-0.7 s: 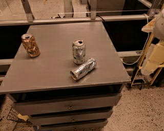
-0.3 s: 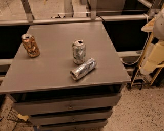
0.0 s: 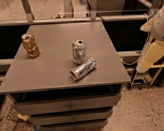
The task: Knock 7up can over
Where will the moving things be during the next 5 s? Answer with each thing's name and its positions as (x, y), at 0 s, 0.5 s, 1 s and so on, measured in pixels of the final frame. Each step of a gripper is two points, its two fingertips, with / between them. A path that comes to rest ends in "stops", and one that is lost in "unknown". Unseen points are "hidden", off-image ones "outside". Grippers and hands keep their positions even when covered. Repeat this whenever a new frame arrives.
silver and green 7up can: (79, 52) (79, 52) (79, 52) (79, 52) (79, 52) (79, 52) (79, 51) (79, 49) (79, 48) (80, 37) (81, 35)
robot gripper with yellow fingers: (139, 71)/(141, 29) (118, 62)/(127, 30) (104, 57)/(116, 29) (94, 54)/(105, 28) (86, 54)/(97, 30) (79, 57)/(90, 34) (76, 56)/(86, 36) (75, 52)/(82, 37) (74, 48)/(79, 38) (75, 38)/(80, 28) (76, 38)/(79, 28)

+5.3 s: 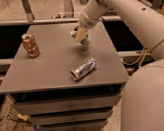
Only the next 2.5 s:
silver and green 7up can: (81, 36) (80, 41) (80, 43) (80, 45) (80, 46) (81, 47)
robot gripper with yellow fingers: (77, 41)/(78, 31) (77, 47)/(76, 36) (77, 51)/(74, 39) (77, 53)/(73, 40) (79, 53)/(73, 37) (80, 54)/(72, 35)

